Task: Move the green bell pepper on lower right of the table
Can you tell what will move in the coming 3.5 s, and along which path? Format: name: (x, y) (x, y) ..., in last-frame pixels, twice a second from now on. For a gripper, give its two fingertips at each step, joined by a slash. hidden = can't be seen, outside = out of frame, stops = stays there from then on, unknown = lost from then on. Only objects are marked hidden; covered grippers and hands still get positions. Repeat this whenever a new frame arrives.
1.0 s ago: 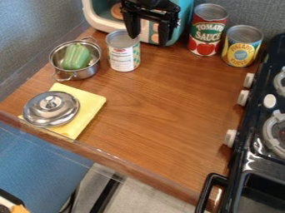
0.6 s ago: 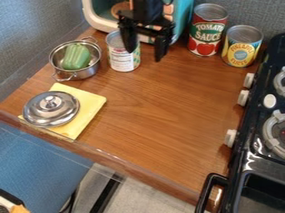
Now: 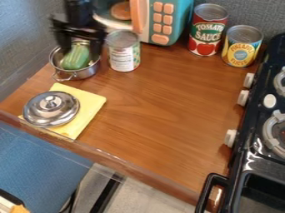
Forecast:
green bell pepper: (76, 57) (76, 57) (75, 58) (82, 47) (96, 29) (143, 60) (169, 126) (180, 153)
black robot gripper: (66, 55)/(95, 61) (49, 50)/(78, 55) (57, 61)/(83, 64) (69, 52)/(94, 56) (83, 30)/(110, 38) (126, 61)/(156, 71) (151, 126)/(184, 137) (162, 152)/(195, 166)

